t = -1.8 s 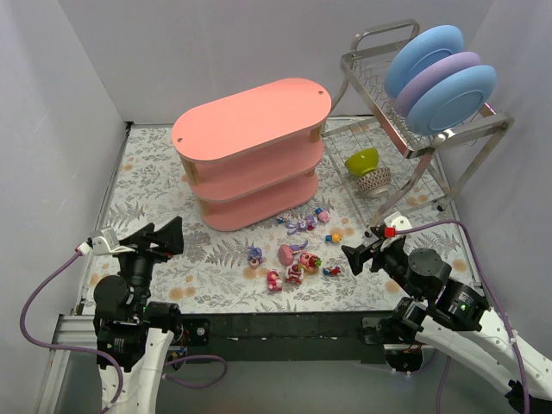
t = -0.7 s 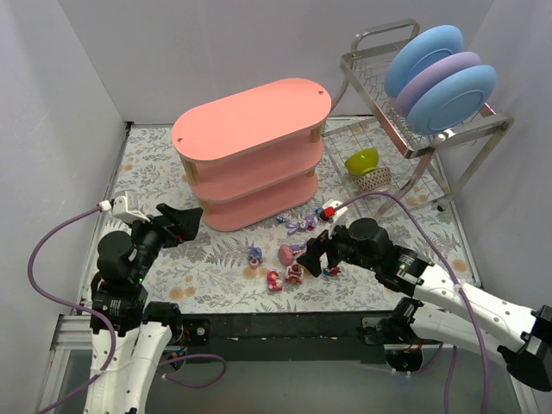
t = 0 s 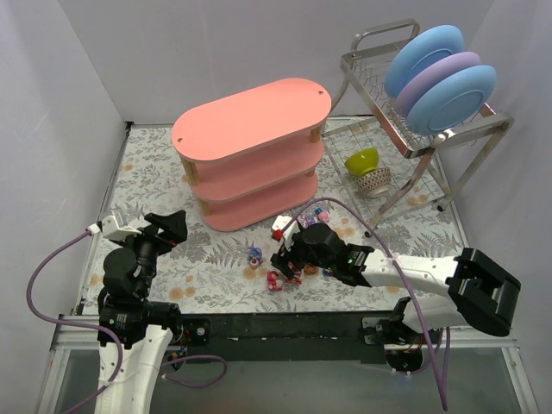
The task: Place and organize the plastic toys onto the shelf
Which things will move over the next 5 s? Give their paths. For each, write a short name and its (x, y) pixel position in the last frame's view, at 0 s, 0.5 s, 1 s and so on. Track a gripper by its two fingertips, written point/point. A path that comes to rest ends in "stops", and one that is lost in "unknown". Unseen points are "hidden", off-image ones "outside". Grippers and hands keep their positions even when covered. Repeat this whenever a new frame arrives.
small purple bunny figure: (254, 256) (254, 256) (254, 255) (253, 254) (244, 234) (235, 214) (233, 212) (233, 212) hidden hidden hidden
robot's right gripper: (271, 263)/(283, 240) (257, 257)/(265, 240) (254, 250)/(257, 244) (252, 238)/(252, 238) (236, 217)/(236, 217) (235, 205)/(235, 205) (233, 205)/(233, 205) (231, 204)/(232, 203) (230, 206)/(232, 202) (230, 206)/(233, 200) (230, 211)/(238, 197)

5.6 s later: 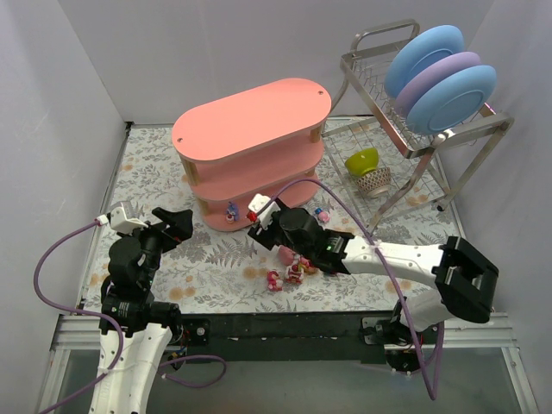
purple bunny on pink base: (289, 253) (289, 253) (289, 253) (289, 253) (287, 256) (283, 252) (273, 249) (267, 246) hidden hidden hidden
robot's right gripper: (255, 229)/(268, 210) (300, 227)/(318, 219) (302, 235)/(315, 233) (299, 242)/(309, 242) (300, 243)/(303, 243) (286, 231)/(288, 231) (266, 234)/(267, 233) (256, 229)/(256, 227) (253, 219)/(254, 218) (254, 212)/(255, 211) (257, 206)/(258, 205)

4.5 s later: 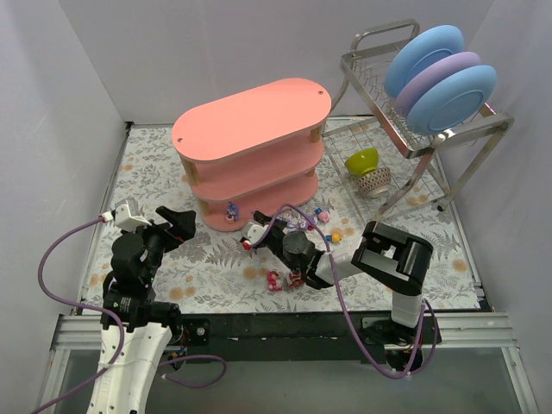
robot's right gripper: (254, 212)/(255, 211) (257, 206)/(258, 205) (257, 204)/(258, 202) (252, 197)/(253, 196) (252, 195)/(253, 194) (257, 203)/(261, 199) (260, 203)/(260, 202) (255, 199)/(255, 199) (253, 195)/(253, 195) (254, 201)/(257, 197) (257, 206)/(262, 200)

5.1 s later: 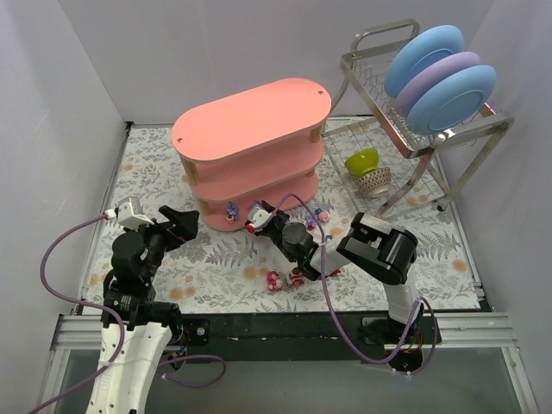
long-eared purple bunny toy: (303, 225) (303, 225) hidden hidden (303, 225) (303, 225) (303, 225) (302, 226) (299, 229) (295, 231) (293, 235)
robot's right gripper: (257, 206)/(262, 200) (253, 206)/(264, 194) (251, 201)/(272, 182) (266, 219)/(287, 197) (292, 226)/(315, 208) (301, 218)/(323, 206) (298, 222)/(319, 211) (296, 222)/(313, 208) (297, 233)/(310, 220) (293, 248)/(305, 234) (293, 234)/(308, 222)

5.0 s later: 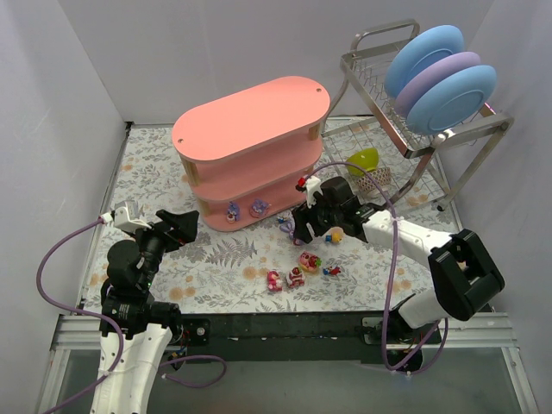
long-eared purple bunny toy: (293, 235) (292, 234) (284, 239) (284, 239) (284, 239) (284, 239) (281, 241) (285, 237) (291, 209) (292, 196) (289, 195)
robot's right gripper: (293, 235)/(308, 223) (292, 244)/(307, 234) (280, 260)/(295, 248) (295, 238)/(310, 230) (292, 233)/(303, 229) (291, 230)/(297, 227) (293, 230)/(294, 230) (295, 221)/(295, 221) (301, 193)/(301, 193) (302, 183)/(302, 183) (296, 183)/(296, 183)

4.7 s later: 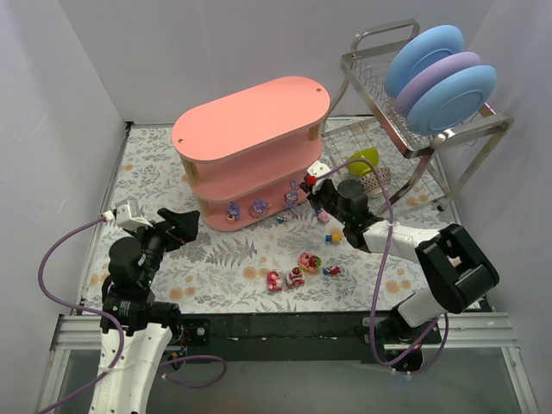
robot's right gripper: (300, 184)/(300, 184) (294, 184)/(294, 184) (290, 184)/(290, 184) (289, 184)/(289, 184) (292, 180)/(292, 180) (302, 188)/(302, 188) (306, 210)/(306, 210) (314, 219)/(315, 219) (309, 226)/(336, 214) (303, 241)/(323, 222) (295, 270)/(311, 250)

